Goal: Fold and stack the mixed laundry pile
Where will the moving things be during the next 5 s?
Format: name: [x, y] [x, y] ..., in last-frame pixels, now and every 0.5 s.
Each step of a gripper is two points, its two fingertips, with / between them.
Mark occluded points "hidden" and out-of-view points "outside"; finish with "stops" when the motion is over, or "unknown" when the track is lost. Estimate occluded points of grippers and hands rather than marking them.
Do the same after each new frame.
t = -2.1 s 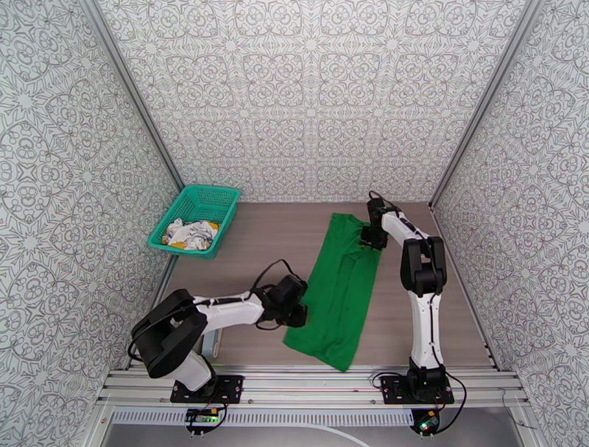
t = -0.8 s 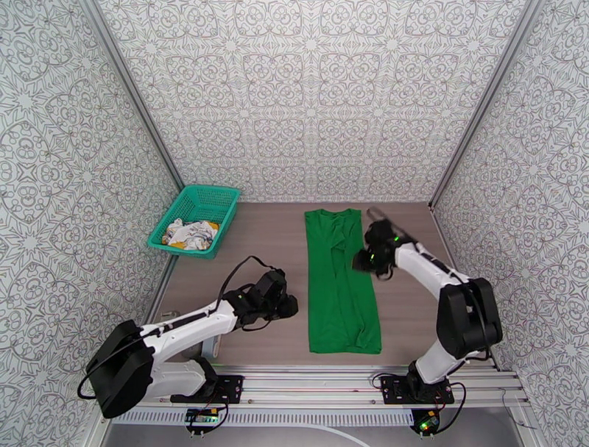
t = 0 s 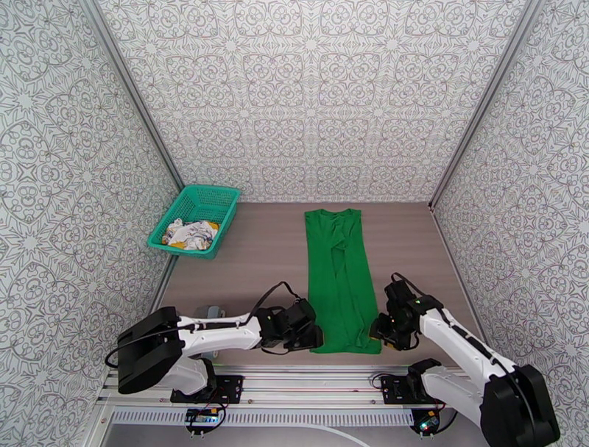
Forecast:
green shirt: [341, 284] [341, 284] [341, 284] [340, 283] [338, 269] [337, 259] [337, 253] [336, 248] stops
left gripper: [323, 346]/[322, 335] [321, 350]/[320, 341] [321, 349]/[320, 344] [319, 346]/[319, 343] [320, 317]/[319, 313] [318, 286]/[318, 282] [315, 261]/[314, 258] [313, 241]/[312, 238] [312, 241]/[310, 234] [306, 241]/[304, 233] [323, 256]/[322, 246]
right gripper: [387, 346]/[371, 336] [387, 354]/[371, 345] [381, 351]/[372, 344] [377, 343]/[374, 338] [375, 316]/[373, 312] [371, 288]/[369, 285] [365, 262]/[364, 259] [361, 242]/[359, 238] [365, 242]/[357, 235] [372, 239]/[363, 230] [364, 254]/[353, 243]

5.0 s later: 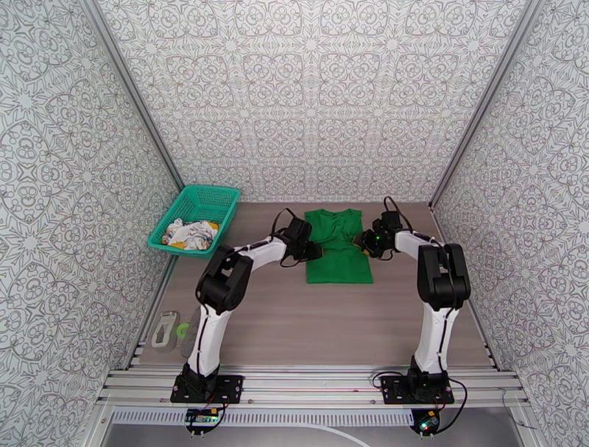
left gripper: [323, 256]/[322, 246] [321, 239]/[319, 231] [325, 250]/[323, 242] [329, 261]/[327, 253] [330, 272]/[329, 264] [319, 283]/[318, 274] [311, 286]/[311, 278] [310, 287]/[313, 278] [309, 286]/[313, 279] [310, 285]/[310, 280] [309, 271]/[308, 268]
right gripper: [364, 254]/[353, 243] [363, 241]/[352, 230] [366, 252]/[355, 241] [369, 264]/[358, 253] [372, 278]/[361, 267] [378, 294]/[366, 282] [378, 298]/[366, 285] [374, 296]/[364, 284] [371, 294]/[365, 285] [370, 288]/[366, 283] [372, 272]/[368, 268]

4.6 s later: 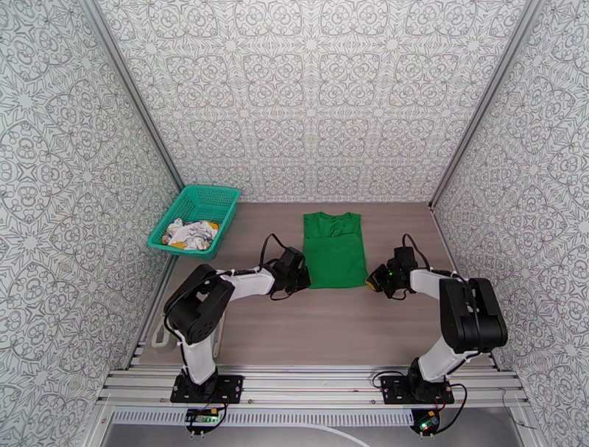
green shirt: [334, 252] [334, 249] [333, 247] [332, 243] [330, 240] [329, 238] [328, 238] [326, 239] [320, 240] stops
left gripper: [310, 284]/[309, 281] [309, 268]/[308, 265] [308, 252]/[307, 249] [306, 240]/[305, 237] [305, 229]/[304, 225] [301, 221]/[299, 213] [304, 220]/[301, 213] [317, 239]/[315, 231] [308, 235]/[306, 227] [321, 249]/[321, 240] [344, 260]/[347, 250]
right gripper: [370, 287]/[366, 282] [372, 269]/[369, 264] [374, 250]/[371, 246] [368, 238]/[365, 233] [360, 227]/[356, 222] [358, 226]/[350, 216] [362, 223]/[354, 213] [356, 241]/[347, 231] [363, 236]/[354, 228] [367, 244]/[355, 235] [374, 260]/[362, 245]

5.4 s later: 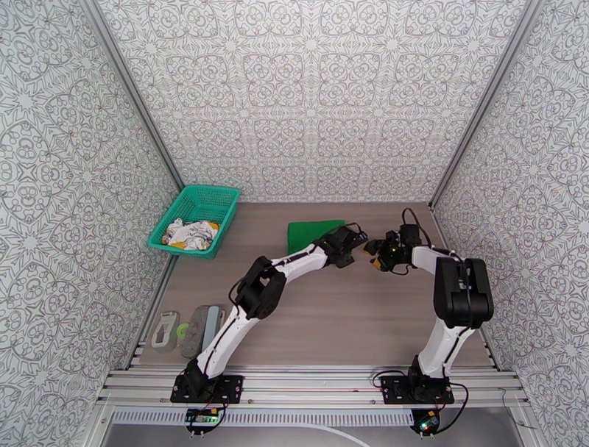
green shirt: [318, 240] [319, 240] [321, 243] [320, 245] [320, 246] [323, 248] [326, 250] [343, 238] [374, 226] [403, 224] [412, 224]
left gripper: [350, 262]/[353, 250] [349, 261]/[352, 250] [347, 258]/[350, 247] [343, 260]/[346, 250] [341, 261]/[344, 251] [338, 268]/[340, 258] [335, 275]/[337, 265] [311, 279]/[308, 268] [303, 282]/[291, 268] [303, 286]/[299, 277] [305, 283]/[302, 275]
right gripper: [375, 265]/[364, 250] [375, 270]/[366, 250] [359, 262]/[362, 239] [349, 255]/[352, 241] [346, 255]/[348, 246] [346, 254]/[347, 247] [347, 252]/[346, 248] [360, 230]/[359, 226] [387, 222]/[387, 218] [411, 223]/[410, 219] [407, 221]/[405, 215]

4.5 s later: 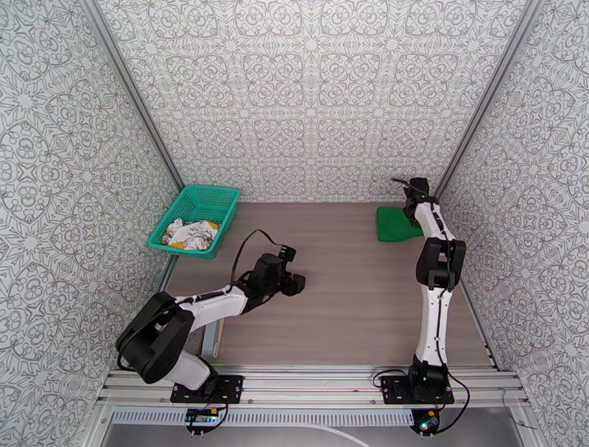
green shirt: [403, 224] [412, 224] [420, 224] stops
white, teal and yellow patterned garment: [190, 235] [190, 235] [190, 235] [190, 235] [190, 235] [190, 235] [190, 235] [191, 235] [199, 234] [230, 234] [280, 267]
left gripper: [303, 286]/[299, 277] [305, 283]/[302, 275] [308, 280]/[305, 272] [301, 272]/[289, 261] [244, 269]/[239, 259] [219, 269]/[214, 260] [207, 228]/[202, 219] [208, 229]/[202, 221] [210, 223]/[209, 219] [241, 201]/[239, 197] [288, 245]/[286, 240]
right gripper: [411, 223]/[410, 219] [407, 221]/[405, 215] [403, 220]/[399, 212] [387, 221]/[384, 212] [376, 257]/[375, 247] [372, 258]/[371, 249] [369, 256]/[368, 246] [367, 257]/[366, 248] [367, 256]/[366, 247] [369, 248]/[369, 239] [367, 259]/[367, 249]

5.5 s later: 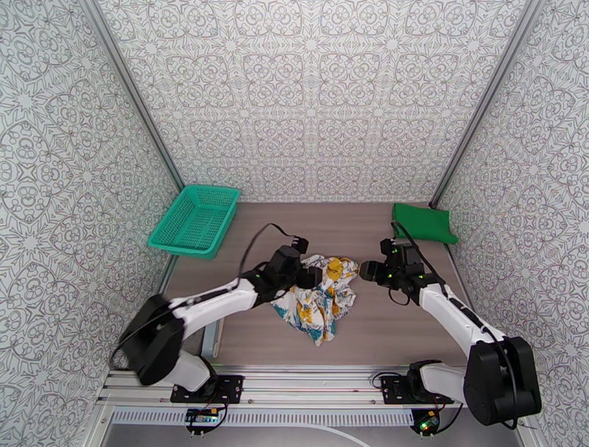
white, teal and yellow patterned garment: [315, 295] [314, 295] [313, 289] [317, 274] [315, 279] [313, 282] [316, 281] [316, 281] [318, 272] [323, 248] [329, 224]
left gripper: [322, 279]/[320, 269] [324, 313]/[324, 304] [326, 329]/[326, 323] [299, 296]/[299, 291] [289, 276]/[289, 272] [286, 285]/[285, 277] [290, 287]/[289, 278] [295, 271]/[295, 264] [289, 260]/[289, 256] [272, 242]/[271, 237] [255, 223]/[253, 219]
right gripper: [361, 275]/[362, 265] [354, 299]/[354, 291] [347, 295]/[346, 289] [360, 267]/[361, 262] [356, 259]/[357, 255] [357, 270]/[356, 262] [371, 264]/[363, 254] [367, 259]/[358, 250] [369, 245]/[365, 240] [383, 215]/[381, 209] [397, 184]/[397, 178]

